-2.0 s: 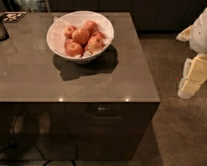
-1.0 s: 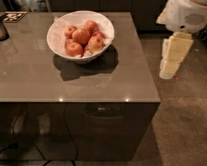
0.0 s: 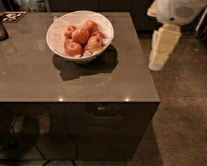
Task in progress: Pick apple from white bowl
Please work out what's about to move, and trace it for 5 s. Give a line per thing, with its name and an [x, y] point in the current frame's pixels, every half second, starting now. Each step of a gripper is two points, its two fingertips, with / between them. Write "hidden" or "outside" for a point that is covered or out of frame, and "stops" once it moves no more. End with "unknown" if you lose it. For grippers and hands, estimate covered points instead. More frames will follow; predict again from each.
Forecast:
robot gripper: [155, 68]/[148, 14] [126, 41]/[119, 0] [109, 29]/[103, 0] [99, 25]/[94, 0] [93, 25]/[89, 0] [89, 26]/[85, 0] [88, 26]/[84, 0] [82, 35]/[79, 1] [80, 39]/[77, 6] [80, 41]/[78, 8] [79, 44]/[78, 13]

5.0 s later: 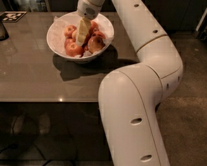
large striped red apple: [81, 36] [81, 36] [81, 36] [81, 36] [81, 35] [82, 35] [83, 32] [80, 35] stops
robot gripper: [79, 44]/[78, 13] [79, 46]/[78, 15] [78, 46]/[76, 19] [76, 44]/[74, 24] [74, 40]/[73, 28] [75, 37]/[73, 27] [74, 26]/[72, 23] [73, 22]/[71, 20] [73, 25]/[71, 18] [72, 28]/[70, 15] [74, 32]/[72, 13]

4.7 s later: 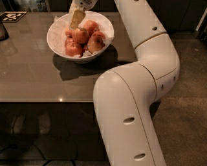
large striped red apple: [81, 36] [81, 36] [81, 36] [80, 36] [80, 35] [80, 35] [80, 35] [80, 35] [80, 35] [79, 34] [76, 29]
robot gripper: [72, 29]/[70, 14] [75, 34]/[74, 13] [77, 39]/[78, 12] [79, 44]/[80, 13] [79, 47]/[81, 18] [78, 49]/[81, 22] [78, 48]/[81, 24] [79, 45]/[80, 27] [79, 44]/[80, 28] [78, 43]/[79, 26] [76, 38]/[76, 21]

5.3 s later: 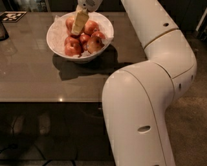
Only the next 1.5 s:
large striped red apple: [75, 25] [75, 17] [73, 8] [73, 8]
robot gripper: [75, 34]/[75, 17] [74, 26]/[75, 10] [73, 18]/[73, 1] [73, 18]/[73, 1]

